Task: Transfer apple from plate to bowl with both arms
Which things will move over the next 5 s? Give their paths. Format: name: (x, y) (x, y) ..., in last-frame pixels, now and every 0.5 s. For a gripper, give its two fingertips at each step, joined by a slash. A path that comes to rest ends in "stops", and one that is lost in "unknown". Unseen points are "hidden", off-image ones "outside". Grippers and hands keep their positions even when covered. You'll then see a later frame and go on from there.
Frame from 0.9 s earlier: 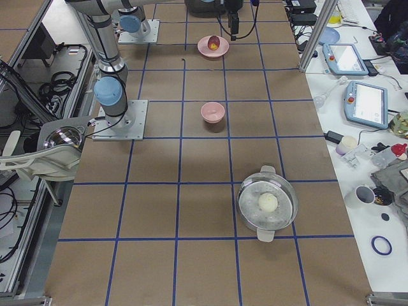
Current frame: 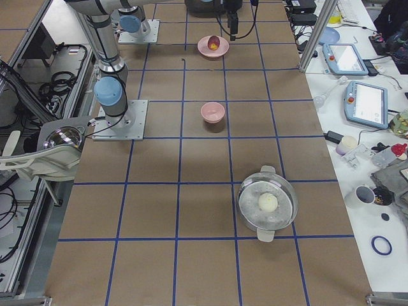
small pink bowl: (213, 113) (213, 113) (213, 113) (213, 113) (213, 113) (213, 113) (213, 113) (213, 111) (217, 97) (219, 84) (214, 82)
right gripper: (233, 41)/(233, 36) (233, 42)/(233, 37) (232, 43)/(232, 39) (232, 45)/(232, 40) (232, 45)/(232, 41) (238, 87)/(238, 81) (227, 108)/(228, 103) (216, 122)/(216, 117) (219, 107)/(219, 103) (220, 94)/(220, 91) (219, 90)/(219, 87)

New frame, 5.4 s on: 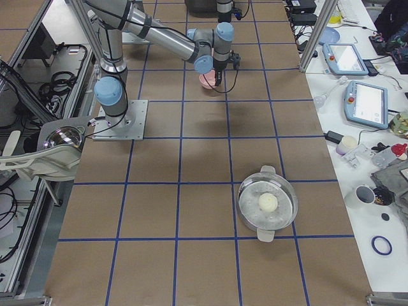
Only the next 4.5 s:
left gripper: (222, 37)/(222, 32) (219, 52)/(218, 47) (215, 67)/(214, 62) (213, 80)/(211, 75) (214, 80)/(212, 73) (217, 54)/(216, 48) (221, 27)/(219, 23) outside outside outside
right gripper: (217, 86)/(217, 83) (221, 70)/(221, 66) (225, 53)/(225, 49) (228, 40)/(228, 35) stops

